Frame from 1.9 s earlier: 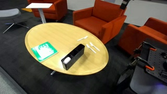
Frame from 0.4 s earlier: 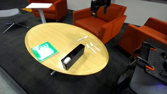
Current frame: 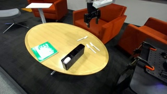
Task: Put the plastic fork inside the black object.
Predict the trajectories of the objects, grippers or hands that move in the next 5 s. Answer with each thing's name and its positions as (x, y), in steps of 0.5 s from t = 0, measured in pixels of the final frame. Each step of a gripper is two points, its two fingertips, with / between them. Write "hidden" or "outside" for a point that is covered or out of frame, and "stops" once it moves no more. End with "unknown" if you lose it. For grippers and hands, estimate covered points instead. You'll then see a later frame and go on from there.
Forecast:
white plastic fork: (91, 49) (91, 49) (91, 49) (91, 49) (91, 49) (91, 49) (91, 49) (91, 49) (91, 49) (90, 49) (88, 46)
gripper: (96, 24)/(89, 27) (95, 31)/(89, 34) (95, 32)/(88, 35) (95, 37)/(89, 40) (95, 42)/(90, 45) (94, 44)/(89, 48) (92, 45)/(87, 48) (92, 46)/(87, 49) (92, 47)/(87, 50) (90, 48)/(88, 49) (87, 46)/(87, 46)

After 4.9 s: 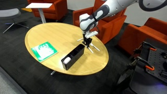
white plastic fork: (89, 48) (85, 42) (84, 37) (85, 34) (86, 32) (85, 35) (81, 35) (75, 36) (72, 40) (71, 44) (72, 47)
gripper: (89, 47)/(88, 47) (84, 40)/(84, 40) (83, 35)/(82, 35) (84, 32)/(83, 32) (86, 30)/(85, 30) (84, 33)/(84, 34) (80, 33)/(80, 34) (74, 35)/(74, 36) (71, 39)/(71, 40) (70, 42)/(70, 43) (71, 46)/(71, 46)

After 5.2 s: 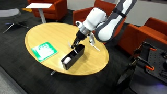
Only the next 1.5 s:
white plastic fork: (73, 48) (72, 55) (74, 58) (74, 58)
gripper: (72, 47)/(72, 48) (73, 47)/(73, 50) (72, 41)/(71, 48) (70, 32)/(69, 40)

